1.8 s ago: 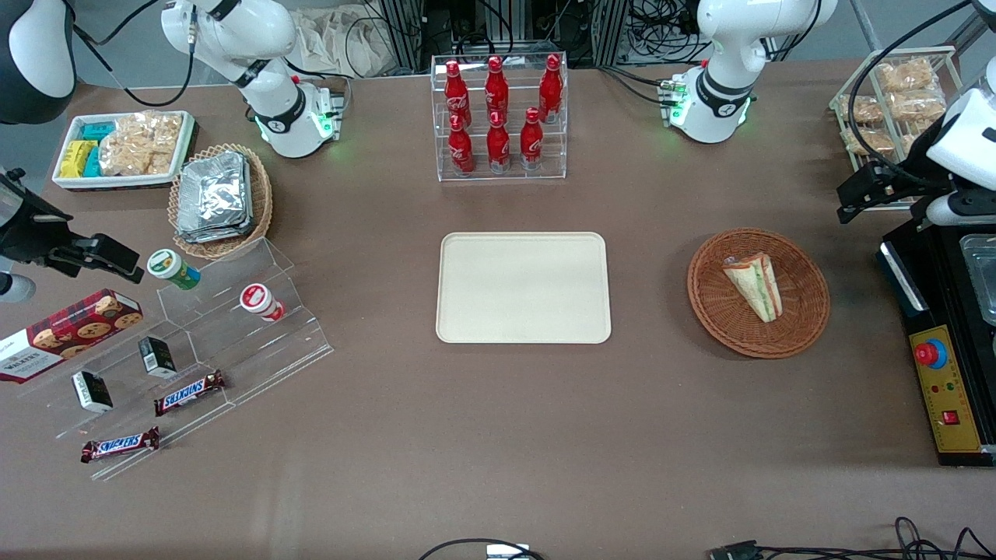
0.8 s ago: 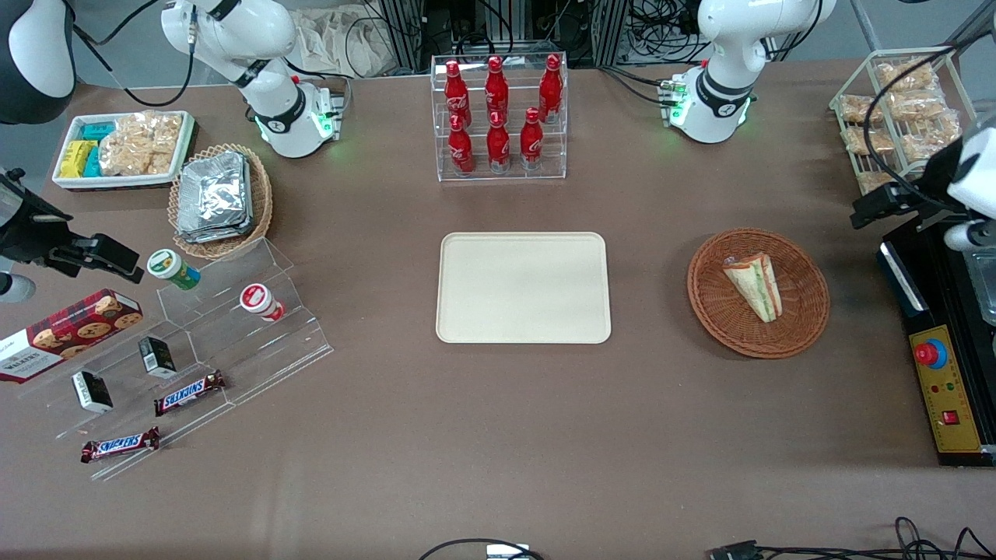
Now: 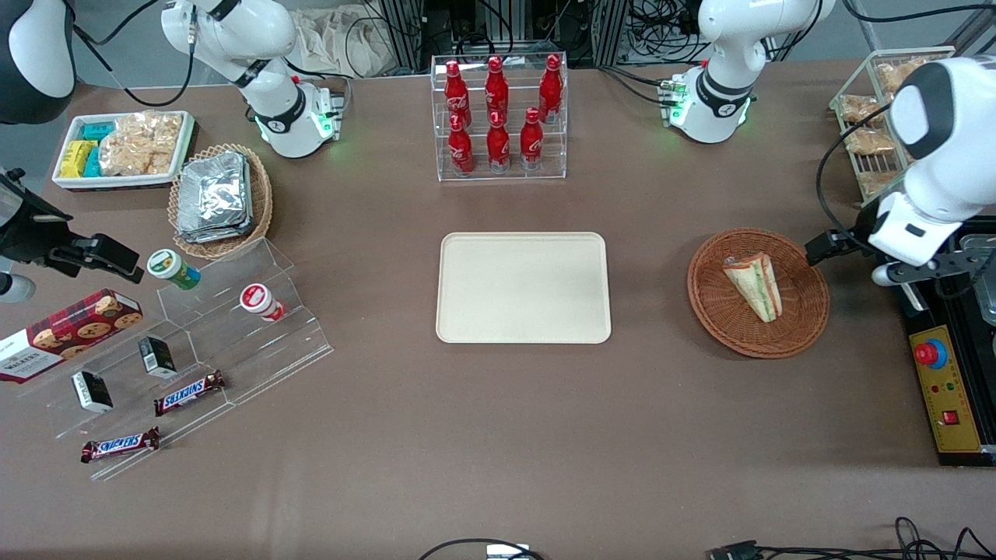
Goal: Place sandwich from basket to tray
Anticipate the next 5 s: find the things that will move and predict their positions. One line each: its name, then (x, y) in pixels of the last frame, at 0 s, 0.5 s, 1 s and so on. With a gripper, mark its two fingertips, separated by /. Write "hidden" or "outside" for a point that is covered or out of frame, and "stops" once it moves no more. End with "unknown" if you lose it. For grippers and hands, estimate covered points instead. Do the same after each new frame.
wrapped triangular sandwich: (756, 285) (756, 285) (756, 285) (756, 285) (756, 285) (756, 285) (785, 275) (814, 266) (819, 256) (697, 245) (632, 260)
gripper: (812, 260)/(862, 250) (775, 254)/(819, 245) (763, 264)/(805, 256) (753, 279)/(793, 270) (749, 291)/(787, 278) (738, 289)/(775, 276) (744, 288)/(763, 281) (789, 271)/(797, 268) (831, 253)/(840, 251) (683, 231)/(692, 229) (614, 239)/(624, 238)

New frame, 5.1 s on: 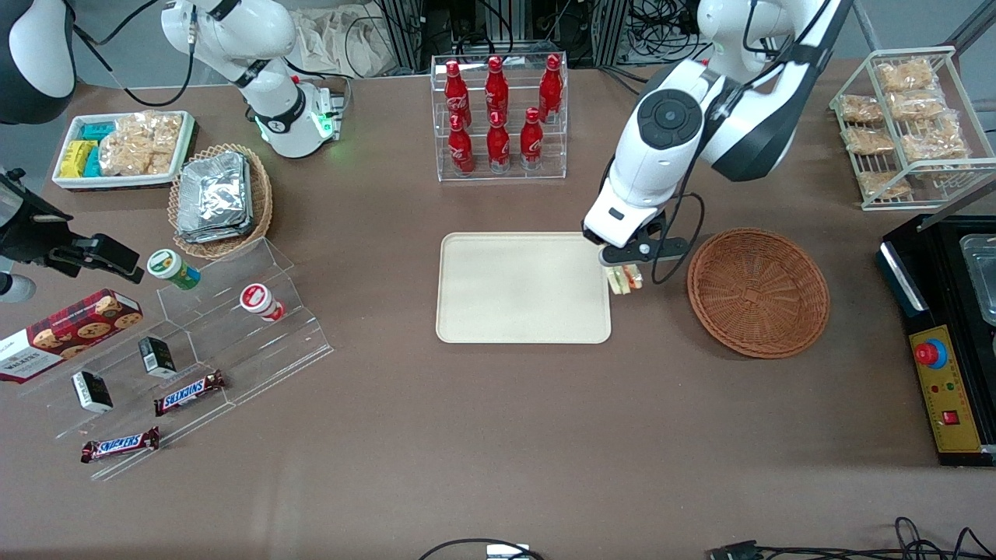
wrapped triangular sandwich: (622, 264) (600, 271) (587, 274) (573, 275) stops
gripper: (607, 247)/(617, 246) (592, 257)/(601, 256) (578, 261)/(588, 261) (569, 262)/(589, 262) (563, 261)/(603, 262) (581, 257)/(626, 252) (656, 252)/(713, 242) (678, 254)/(739, 248) (707, 268)/(768, 259) (754, 271)/(816, 262) (793, 237)/(854, 226)

